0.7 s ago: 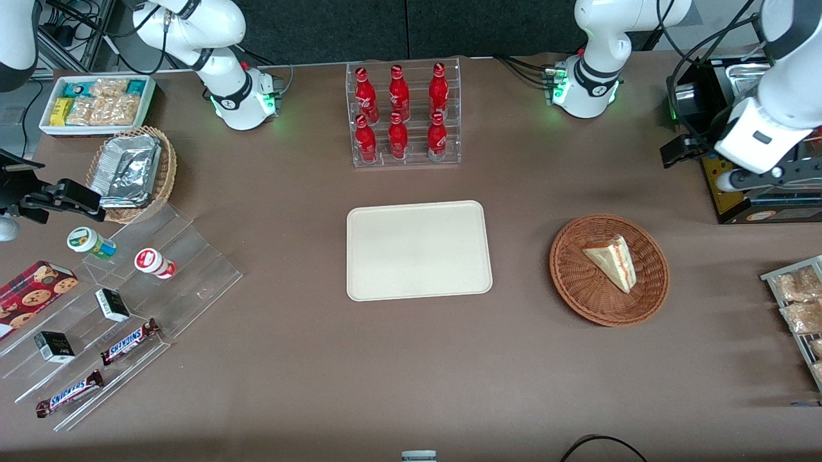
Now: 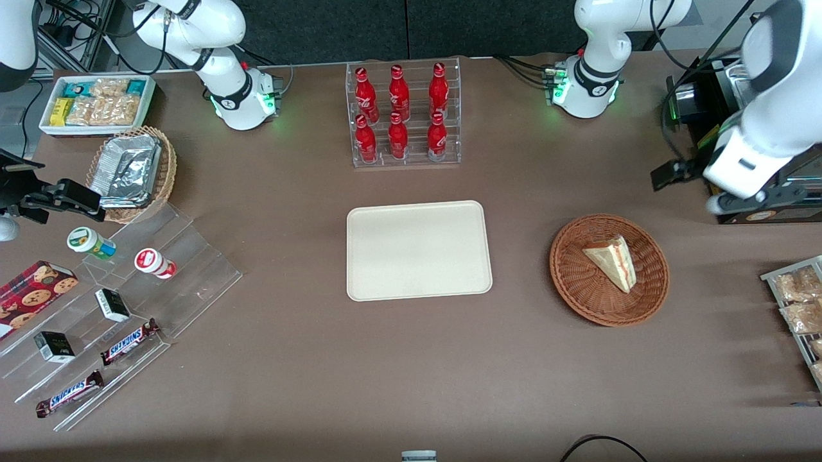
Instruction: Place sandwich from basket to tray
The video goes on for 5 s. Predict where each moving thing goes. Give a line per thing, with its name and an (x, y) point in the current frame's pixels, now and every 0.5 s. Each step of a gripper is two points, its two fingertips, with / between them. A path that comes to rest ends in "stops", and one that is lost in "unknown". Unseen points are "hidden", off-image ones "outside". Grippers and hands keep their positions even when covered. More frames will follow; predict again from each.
wedge sandwich: (613, 262) (613, 262) (613, 262) (613, 263) (612, 264) (594, 267) (515, 259) (460, 255) (427, 254) (420, 253) (419, 252)
gripper: (655, 188)/(701, 181) (632, 233)/(668, 221) (616, 264)/(643, 244) (601, 264)/(626, 244) (607, 256)/(616, 249) (592, 253)/(598, 249) (506, 236)/(514, 234) (449, 239)/(456, 238) (425, 240)/(432, 239) (420, 239)/(426, 239) (406, 240)/(434, 239)

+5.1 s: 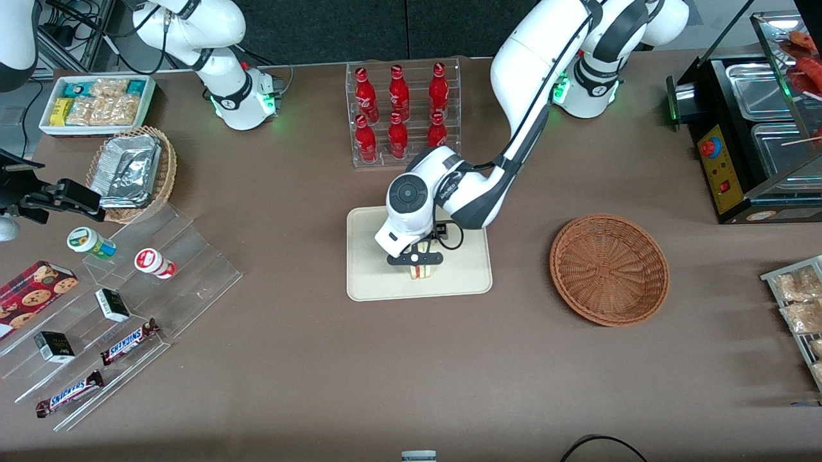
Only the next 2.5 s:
gripper: (402, 241)/(434, 240) (400, 247)/(435, 249) (453, 270)/(492, 271) (525, 287)/(567, 287) (594, 273)/(638, 271) (637, 218)/(682, 215)

